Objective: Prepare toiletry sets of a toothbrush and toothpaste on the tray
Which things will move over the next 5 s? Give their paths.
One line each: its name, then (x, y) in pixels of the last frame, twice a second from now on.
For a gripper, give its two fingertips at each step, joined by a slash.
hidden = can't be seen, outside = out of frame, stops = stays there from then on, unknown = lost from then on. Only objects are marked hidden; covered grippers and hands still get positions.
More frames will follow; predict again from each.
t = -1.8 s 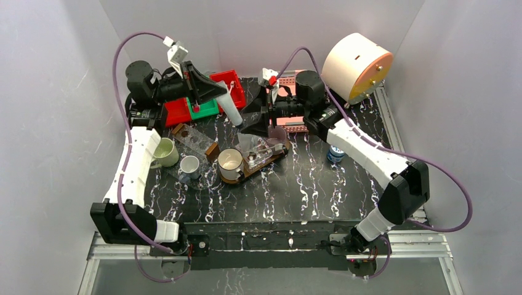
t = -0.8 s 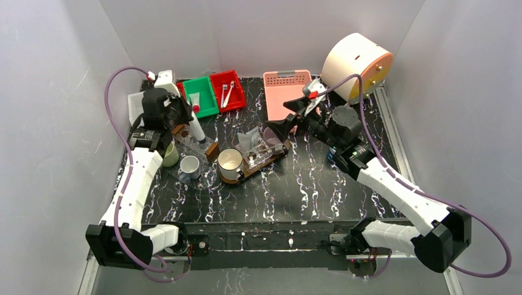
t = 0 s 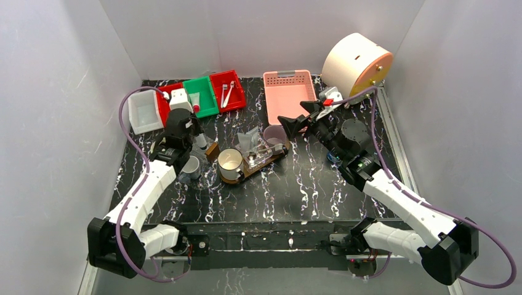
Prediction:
robot's left gripper: (193, 118)/(194, 118) (192, 119)/(194, 119) (193, 118)/(195, 117) (195, 124)/(196, 124) (197, 127)/(198, 127) (191, 130)/(203, 128) (181, 106)/(200, 103) (186, 105)/(199, 103) (194, 103)/(202, 101) (192, 103)/(201, 102) (196, 111)/(204, 110)

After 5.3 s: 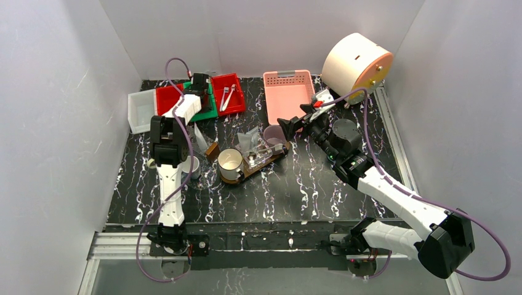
white toothpaste tube with red cap: hidden hidden (193, 79) (209, 85) (222, 97) (228, 100) (229, 100) (230, 98) (235, 95) (249, 100) (254, 121)
robot's left gripper: (198, 111)/(204, 110) (193, 96)/(200, 94) (194, 93)/(201, 92) (207, 98)/(214, 100) (218, 107)/(225, 110) (226, 111)/(233, 114) (227, 111)/(233, 114) (222, 108)/(234, 116) (220, 108)/(236, 120) (224, 101)/(240, 118) (241, 107)/(250, 126)
robot's right gripper: (278, 118)/(300, 105) (278, 118)/(299, 106) (273, 112)/(294, 101) (255, 105)/(273, 96) (244, 99)/(258, 95) (228, 102)/(239, 100) (225, 101)/(229, 101) (224, 99)/(227, 98) (234, 91)/(236, 89) (248, 100)/(250, 96) (251, 125)/(252, 120)

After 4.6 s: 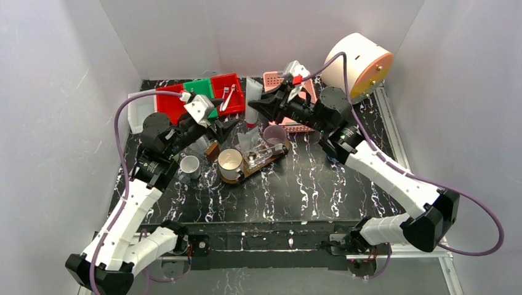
white toothpaste tube with red cap: (253, 102) (254, 126) (255, 135) (255, 142) (252, 141) (245, 133) (215, 116) (191, 111) (181, 119) (181, 122) hidden
robot's left gripper: (225, 101)/(240, 118) (242, 108)/(251, 127) (255, 122)/(257, 136) (259, 130)/(259, 135) (258, 133)/(258, 136) (246, 115)/(247, 117) (212, 89)/(214, 90) (186, 94)/(188, 94) (166, 99)/(168, 98) (167, 106)/(169, 106) (172, 112)/(174, 111)
robot's right gripper: (248, 101)/(251, 97) (251, 126)/(253, 121) (252, 137)/(252, 132) (251, 142)/(251, 137) (250, 144)/(250, 138) (253, 146)/(258, 120) (260, 136)/(273, 111) (276, 122)/(297, 104) (283, 117)/(307, 101) stops

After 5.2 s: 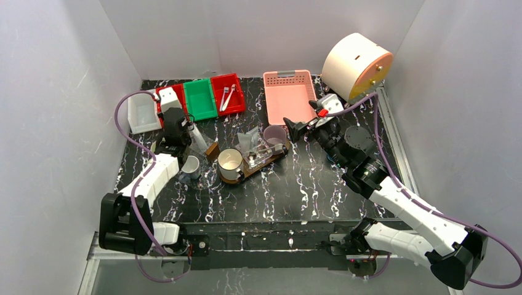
robot's left gripper: (173, 112)/(174, 111) (172, 108)/(173, 108) (174, 111)/(175, 110) (175, 113)/(176, 113) (176, 114)/(177, 114) (176, 114)/(177, 113) (175, 114)/(179, 113) (171, 120)/(184, 116) (164, 109)/(182, 102) (182, 84)/(199, 80) (220, 96)/(228, 96)

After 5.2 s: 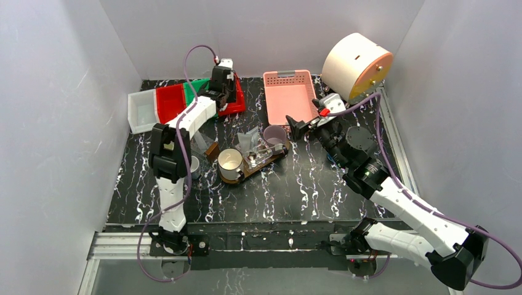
white toothbrush with head cap: hidden hidden hidden hidden hidden hidden (221, 82) (225, 84) (232, 85) stops
robot's left gripper: (224, 96)/(231, 96) (226, 96)/(231, 96) (227, 99)/(232, 99) (230, 98)/(232, 98) (225, 76)/(227, 76) (224, 74)/(226, 74) (227, 77)/(229, 77) (234, 78)/(235, 78) (241, 79)/(242, 79) (243, 80)/(243, 81) (242, 83)/(243, 84)
robot's right gripper: (287, 115)/(312, 100) (284, 116)/(309, 101) (284, 116)/(309, 101) (284, 116)/(308, 102) (281, 118)/(304, 103) (261, 121)/(281, 106) (243, 118)/(258, 105) (232, 117)/(242, 103) (227, 116)/(233, 106) (224, 114)/(226, 107) (225, 116)/(226, 112)

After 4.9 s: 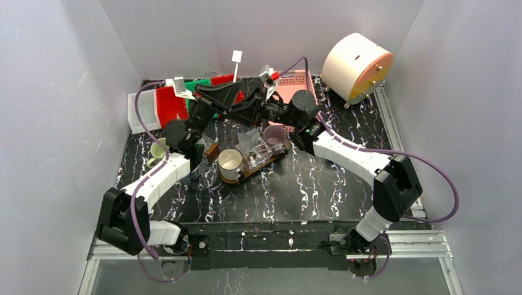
white toothbrush with head cap: (234, 85) (234, 90) (230, 95) (213, 98) (194, 102) (166, 109) (146, 121) hidden hidden hidden hidden
robot's left gripper: (242, 81)/(243, 81) (242, 87)/(244, 88) (239, 87)/(242, 88) (225, 88)/(226, 88) (192, 90)/(194, 90) (161, 99)/(162, 98) (134, 121)/(135, 119) (133, 127)/(134, 126) (138, 130)/(139, 128) (144, 133)/(145, 132) (145, 139)/(150, 133)
robot's right gripper: (224, 114)/(225, 110) (226, 119)/(228, 115) (229, 123)/(230, 119) (227, 127)/(232, 117) (241, 126)/(253, 108) (260, 130)/(277, 113) (273, 126)/(293, 110) (275, 125)/(295, 110) stops

